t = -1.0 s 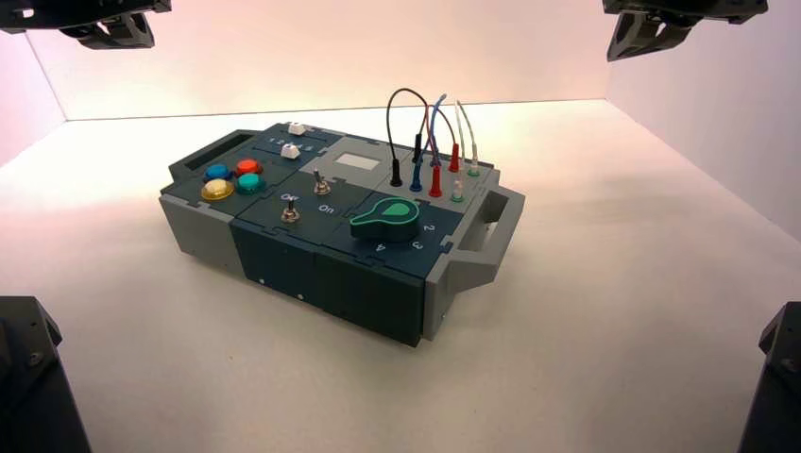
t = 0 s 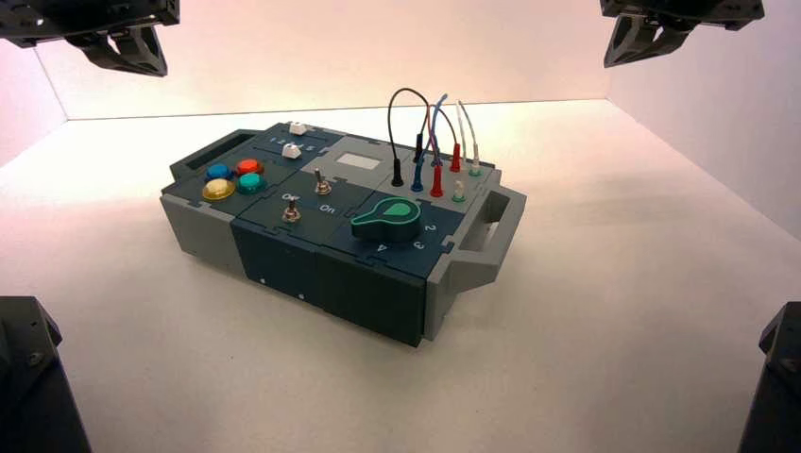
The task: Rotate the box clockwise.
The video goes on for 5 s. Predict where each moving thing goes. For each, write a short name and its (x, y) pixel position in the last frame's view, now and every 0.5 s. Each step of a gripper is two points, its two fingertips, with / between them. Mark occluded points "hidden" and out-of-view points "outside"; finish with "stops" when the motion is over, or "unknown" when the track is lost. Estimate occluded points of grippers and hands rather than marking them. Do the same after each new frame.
grey and dark blue control box: (344, 224) (344, 224) (344, 224) (344, 224) (344, 224) (344, 224) (344, 224) (341, 221) (330, 214) (319, 207) (317, 199)
robot's left gripper: (156, 67)/(156, 67) (202, 94)/(202, 94) (220, 128)/(221, 128) (224, 139)/(224, 139) (226, 145)/(226, 145) (229, 147)/(229, 147) (232, 142)/(232, 142) (245, 136)/(245, 136) (259, 125)/(259, 125) (283, 112)/(283, 112) (324, 99)/(324, 99)
robot's right gripper: (617, 57)/(617, 57) (588, 84)/(588, 84) (558, 97)/(558, 97) (537, 118)/(538, 118) (519, 125)/(519, 125) (490, 146)/(490, 146) (479, 157)/(480, 157) (468, 160)/(468, 160) (451, 163)/(451, 163) (428, 169)/(428, 169) (413, 175)/(413, 175)

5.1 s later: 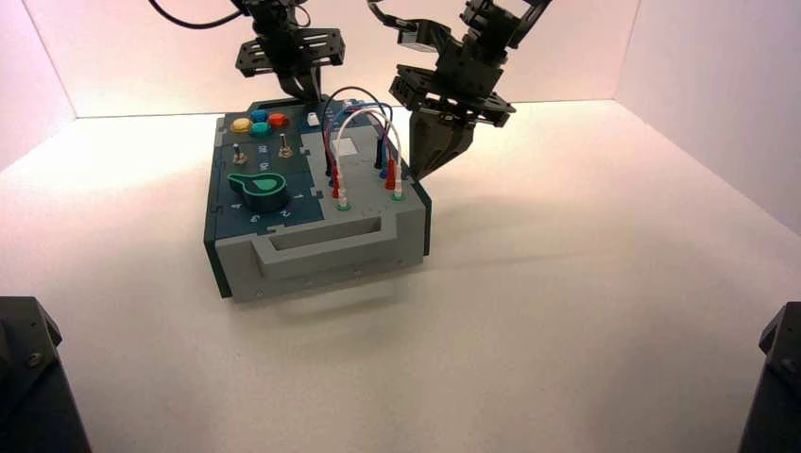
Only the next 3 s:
robot's left gripper: (325, 98)/(325, 98) (309, 102)/(309, 102) (303, 76)/(303, 76) (291, 37)/(291, 37) (236, 30)/(237, 30) (194, 19)/(194, 19) (178, 47)/(178, 47)
robot's right gripper: (410, 176)/(410, 176) (411, 176)/(412, 176) (424, 172)/(424, 172) (444, 122)/(445, 122) (506, 71)/(506, 71) (581, 48)/(581, 48) (629, 51)/(629, 51)

